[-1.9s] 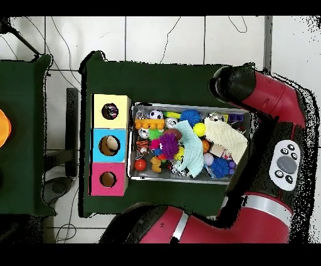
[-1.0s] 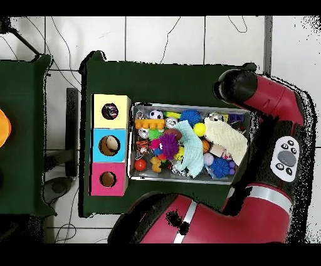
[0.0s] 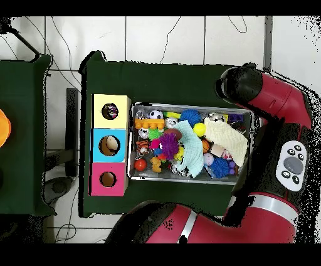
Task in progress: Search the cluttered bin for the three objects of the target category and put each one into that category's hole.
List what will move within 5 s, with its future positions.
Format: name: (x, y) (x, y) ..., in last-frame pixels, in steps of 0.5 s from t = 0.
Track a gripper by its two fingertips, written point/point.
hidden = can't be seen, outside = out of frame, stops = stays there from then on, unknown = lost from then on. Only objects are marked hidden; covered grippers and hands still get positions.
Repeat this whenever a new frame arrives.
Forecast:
cream cloth: (228, 140) (228, 140) (228, 140) (228, 140) (228, 140) (228, 140) (228, 140) (228, 140) (228, 140) (227, 143) (225, 146)
gripper: (241, 82)/(241, 82) (238, 83)/(238, 83) (230, 96)/(230, 96) (224, 102)/(224, 102) (223, 102)/(223, 102) (222, 107)/(222, 107) (217, 113)/(217, 113) (217, 114)/(217, 114) (217, 115)/(217, 115) (210, 128)/(210, 128) (201, 149)/(201, 149)

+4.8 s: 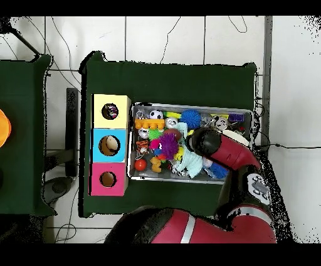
light blue cloth: (189, 152) (187, 152) (187, 154) (190, 149) (192, 143) (194, 139) (197, 133) (201, 131) (203, 133) (202, 135) (202, 136)
cream cloth: (226, 146) (224, 146) (225, 147) (225, 146) (227, 146) (228, 146) (230, 147) stops
yellow ball: (195, 134) (201, 132) (201, 131) (201, 131) (201, 130) hidden hidden hidden (206, 116) hidden hidden
gripper: (204, 139)/(204, 139) (195, 163)/(195, 163) (186, 177)/(186, 177) (187, 166)/(187, 166) (193, 151)/(193, 151) (204, 130)/(204, 130) (211, 129)/(211, 129) (218, 129)/(218, 129) (225, 125)/(225, 125) (214, 119)/(214, 119) (197, 117)/(197, 117)

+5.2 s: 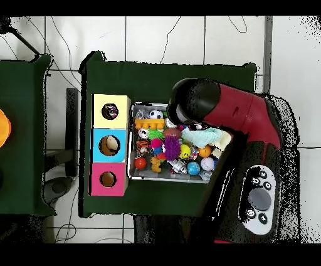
cream cloth: (232, 147) (232, 147) (232, 146) (232, 146) (232, 146) (232, 147) (230, 147) (229, 147) (229, 147) (229, 147) (224, 146)
gripper: (198, 116)/(199, 118) (217, 107)/(221, 119) (230, 104)/(234, 115) (231, 103)/(234, 114) (232, 111)/(235, 121) (229, 120)/(232, 129) (221, 128)/(224, 138) (217, 132)/(220, 141) (215, 135)/(217, 141) (216, 138)/(216, 138) (213, 133)/(213, 133)

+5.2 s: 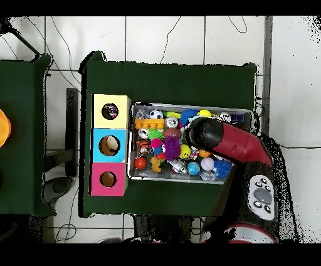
light blue cloth: (197, 134) hidden hidden hidden hidden (146, 142) (150, 142) (158, 144) (160, 144) (157, 144) (153, 145)
cream cloth: (222, 146) (196, 148) (184, 145) (184, 145) hidden (160, 143) (166, 145) (174, 147) (176, 147) (173, 147) (168, 146)
gripper: (206, 132)/(206, 132) (184, 137)/(184, 137) (171, 130)/(171, 130) (172, 131)/(172, 131) (160, 140)/(160, 140) (136, 148)/(136, 148) (152, 149)/(152, 149) (183, 146)/(183, 146) (184, 142)/(184, 142) (175, 139)/(175, 139) (169, 135)/(169, 135)

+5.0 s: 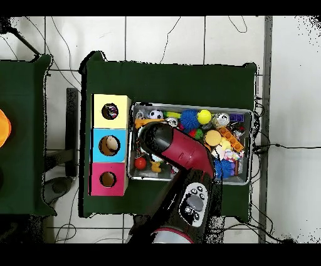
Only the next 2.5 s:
light blue cloth: (153, 145) (151, 147) (148, 148) stops
gripper: (169, 135)/(169, 135) (164, 135)/(165, 144) (160, 135)/(161, 145) (160, 138)/(161, 150) (167, 124)/(169, 137) (203, 109)/(203, 121)

